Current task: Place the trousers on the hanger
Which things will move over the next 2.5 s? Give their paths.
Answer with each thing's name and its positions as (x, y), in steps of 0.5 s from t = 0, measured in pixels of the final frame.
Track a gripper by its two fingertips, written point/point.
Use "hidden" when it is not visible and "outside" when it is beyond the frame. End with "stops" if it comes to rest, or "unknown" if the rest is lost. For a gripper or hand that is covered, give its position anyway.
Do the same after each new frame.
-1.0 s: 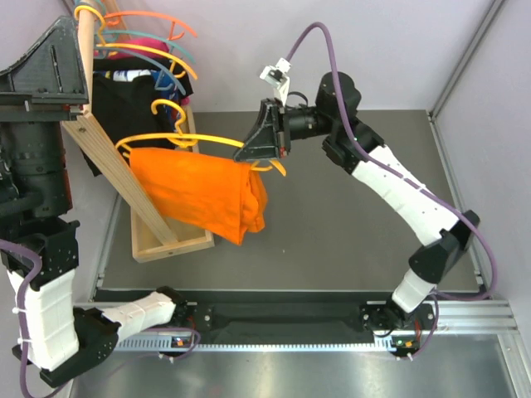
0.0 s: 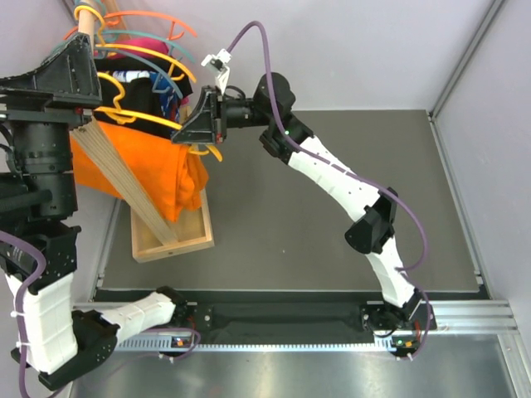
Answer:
yellow plastic hanger: (134, 124) (120, 128) (116, 134) stops
orange folded trousers: (139, 169) (125, 170) (128, 176) (134, 181) (127, 182) (126, 181)
robot's left gripper: (68, 51)/(86, 31) (58, 64)/(71, 45) (63, 69)/(70, 54) (163, 49)/(176, 41) (306, 103)/(331, 103) (296, 199)/(318, 200)
robot's right gripper: (169, 140)/(169, 139) (149, 147)/(149, 146) (150, 156)/(151, 147) (215, 124)/(225, 110) (324, 139)/(348, 140) (339, 218)/(365, 220)

